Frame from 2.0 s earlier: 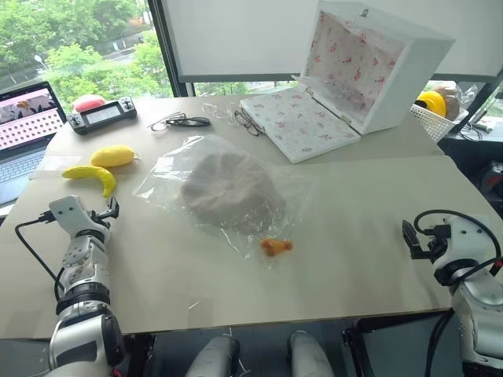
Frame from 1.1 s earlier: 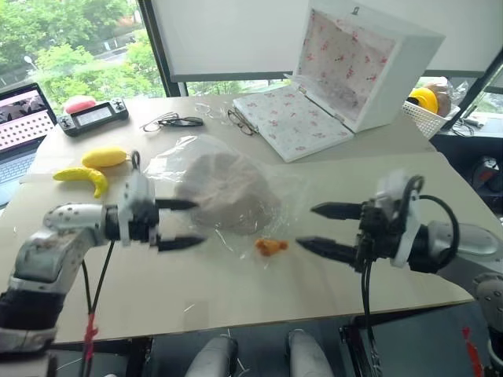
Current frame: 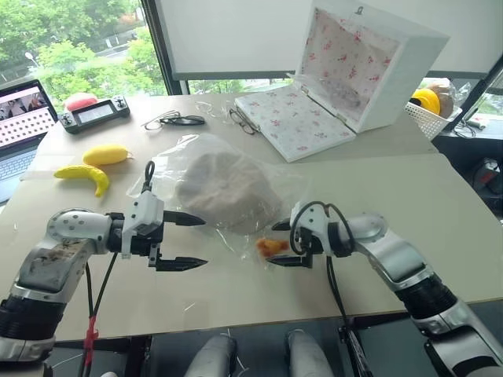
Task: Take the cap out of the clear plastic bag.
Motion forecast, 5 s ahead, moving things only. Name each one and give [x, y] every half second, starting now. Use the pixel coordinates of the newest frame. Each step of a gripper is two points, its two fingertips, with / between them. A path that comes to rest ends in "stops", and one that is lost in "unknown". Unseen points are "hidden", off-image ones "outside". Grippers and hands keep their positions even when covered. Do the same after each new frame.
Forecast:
orange toy chicken drumstick: [271, 247] [272, 247] [351, 114] [406, 186] [400, 186] hidden [410, 188] hidden hidden hidden hidden
beige cap: [228, 192] [228, 192] [229, 192] [215, 193] [215, 193] [220, 194] [222, 194] [224, 192] [230, 188] [237, 183] [238, 178]
clear plastic bag: [222, 196] [222, 196] [223, 196] [207, 199] [207, 199] [212, 199] [214, 199] [215, 198] [220, 192] [225, 187] [229, 188]
left gripper: [208, 262]/[207, 222] [211, 252]/[208, 214] [213, 251]/[210, 212] [215, 251]/[211, 211] [217, 254]/[215, 216] [219, 257]/[217, 218] [224, 250]/[221, 211] [221, 230]/[218, 195] [217, 214]/[215, 193] [214, 199]/[213, 191] [216, 190]/[217, 186]
right gripper: [266, 260]/[271, 229] [263, 257]/[267, 238] [337, 120]/[351, 113] [392, 186]/[412, 173] [383, 158]/[413, 156] [323, 227]/[329, 191] [310, 226]/[312, 193] [301, 232]/[314, 196] [297, 225]/[312, 189] [292, 217]/[310, 183] [291, 214]/[310, 180]

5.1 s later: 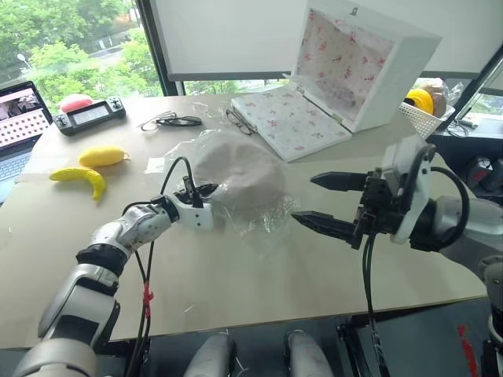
beige cap: [238, 177] [234, 202] [218, 191] [202, 174] [189, 160] [191, 162] [193, 164] [207, 172] [248, 199] [218, 191] [218, 194]
clear plastic bag: [229, 188] [230, 209] [215, 200] [201, 183] [189, 169] [191, 170] [193, 171] [204, 180] [238, 212] [215, 206] [214, 207]
left gripper: [217, 188]/[219, 185] [204, 199]/[206, 196] [195, 203]/[199, 195] [186, 204]/[194, 187] [178, 204]/[190, 181] [180, 196]/[187, 178] [181, 187]/[183, 176] [190, 184]/[189, 179] [217, 198]/[220, 196] [189, 192]/[191, 190] [177, 201]/[189, 187]
right gripper: [291, 214]/[310, 180] [288, 223]/[308, 190] [289, 225]/[308, 192] [289, 225]/[308, 192] [288, 226]/[307, 192] [288, 226]/[307, 192] [288, 226]/[307, 192] [288, 226]/[307, 192] stops

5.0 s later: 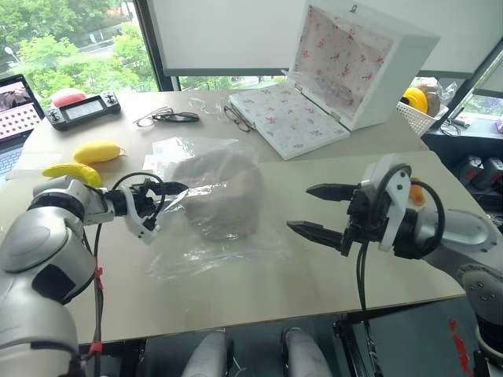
orange toy chicken drumstick: [417, 194] [413, 192] [411, 191] hidden hidden hidden hidden [395, 184] [391, 181] stops
beige cap: [218, 194] [216, 194] [214, 195] [204, 197] [207, 197] [209, 196] [207, 196] [204, 196] [199, 192] [191, 183] [190, 183]
clear plastic bag: [214, 207] [210, 209] [208, 209] [199, 212] [201, 211] [202, 209] [198, 206] [194, 203] [187, 200] [181, 193] [182, 193]
left gripper: [177, 201]/[189, 187] [137, 198]/[140, 175] [143, 164]/[110, 163] [189, 136]/[168, 123] [184, 229]/[177, 199] [181, 271]/[180, 234] [185, 265]/[183, 229] [190, 259]/[186, 223] [195, 257]/[192, 225] [204, 261]/[192, 238] [202, 232]/[184, 231]
right gripper: [286, 222]/[306, 190] [284, 223]/[304, 190] [282, 208]/[303, 179] [290, 195]/[316, 173] [299, 197]/[324, 178] [294, 202]/[314, 184] [274, 205]/[287, 192] [254, 208]/[260, 200] [236, 200]/[239, 194] [222, 186]/[224, 180] [225, 190]/[227, 184]

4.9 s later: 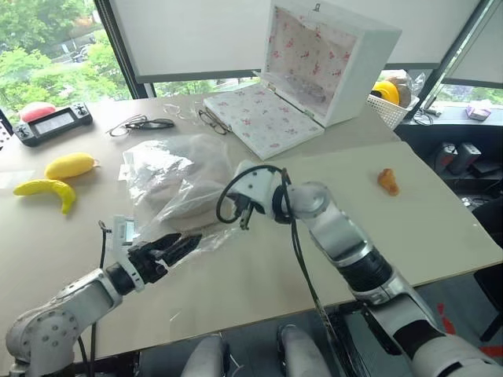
orange toy chicken drumstick: [387, 181] [391, 184] [393, 185] [395, 186] [394, 185] [391, 183] [389, 182] [394, 185] stops
beige cap: [190, 185] [189, 178] [191, 177] [193, 176] [192, 176] [191, 176] [190, 177] [196, 175] [201, 170] [201, 178] [200, 194]
clear plastic bag: [182, 194] [181, 188] [185, 189] [187, 189] [187, 189] [185, 189] [184, 189] [190, 188] [196, 186] [198, 189] [199, 194]
left gripper: [202, 235]/[182, 233] [200, 223]/[194, 221] [193, 218]/[198, 197] [200, 204]/[197, 198] [197, 209]/[194, 206] [188, 212]/[189, 208] [194, 227]/[196, 221] [199, 225]/[201, 208] [203, 206]/[195, 195] [199, 209]/[191, 201] [189, 220]/[186, 213]
right gripper: [228, 194]/[230, 188] [214, 174]/[216, 168] [219, 194]/[222, 188] [220, 194]/[222, 188] [223, 193]/[226, 187] [230, 194]/[232, 188] [235, 194]/[237, 188] [236, 194]/[238, 188] [236, 193]/[238, 187] [233, 196]/[235, 189] [228, 200]/[230, 194]

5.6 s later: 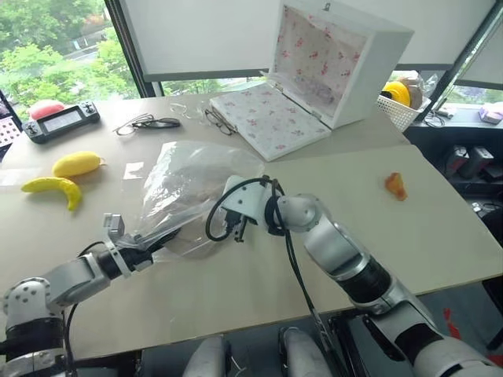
orange toy chicken drumstick: [395, 185] [399, 187] [398, 187] [399, 187] [392, 184] [389, 183] [386, 183] [383, 181] [382, 180] [388, 183] [388, 184]
beige cap: [198, 212] [208, 201] [215, 192] [203, 152] [195, 186] [183, 245] [173, 289] [160, 290] [126, 203] [138, 146] [161, 123]
clear plastic bag: [200, 200] [205, 194] [205, 190] [197, 159] [192, 180] [173, 211] [153, 219] [149, 212] [159, 181] [179, 161] [207, 167]
left gripper: [178, 233]/[181, 229] [198, 218]/[200, 213] [213, 204]/[215, 200] [184, 175]/[186, 171] [182, 207]/[185, 203] [169, 274]/[172, 270] [153, 331]/[157, 328] [128, 339]/[132, 335] [80, 228]/[84, 223] [119, 170]/[121, 164] [157, 145]/[157, 139]
right gripper: [222, 205]/[224, 199] [225, 189]/[227, 183] [222, 174]/[224, 168] [230, 173]/[232, 167] [228, 178]/[231, 172] [221, 188]/[224, 182] [216, 196]/[218, 190] [216, 195]/[219, 189] [217, 190]/[219, 183] [229, 187]/[231, 180] [263, 194]/[265, 187]

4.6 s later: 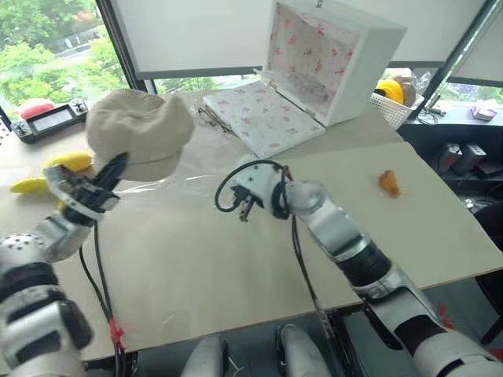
beige cap: [140, 134] [164, 119] [152, 127] [141, 105] [133, 75] [132, 118] [149, 179] [144, 186] [134, 185] [132, 188] [136, 186]
clear plastic bag: [182, 157] [212, 168] [207, 163] [212, 170] [222, 181] [231, 193] [245, 205] [247, 209] [243, 208] [238, 205] [241, 204]
left gripper: [127, 158]/[128, 152] [160, 141]/[160, 135] [152, 144]/[152, 139] [141, 125]/[141, 120] [132, 99]/[130, 93] [135, 142]/[136, 132] [153, 203]/[157, 185] [137, 213]/[142, 195] [110, 214]/[115, 207] [85, 224]/[76, 224] [62, 221]/[31, 231]
right gripper: [231, 186]/[233, 180] [269, 198]/[271, 190] [260, 178]/[263, 171] [262, 188]/[265, 181] [268, 207]/[271, 200] [283, 222]/[290, 205] [300, 233]/[314, 204] [309, 230]/[330, 205] [331, 218]/[356, 199] [342, 211]/[371, 197] [348, 207]/[380, 192]

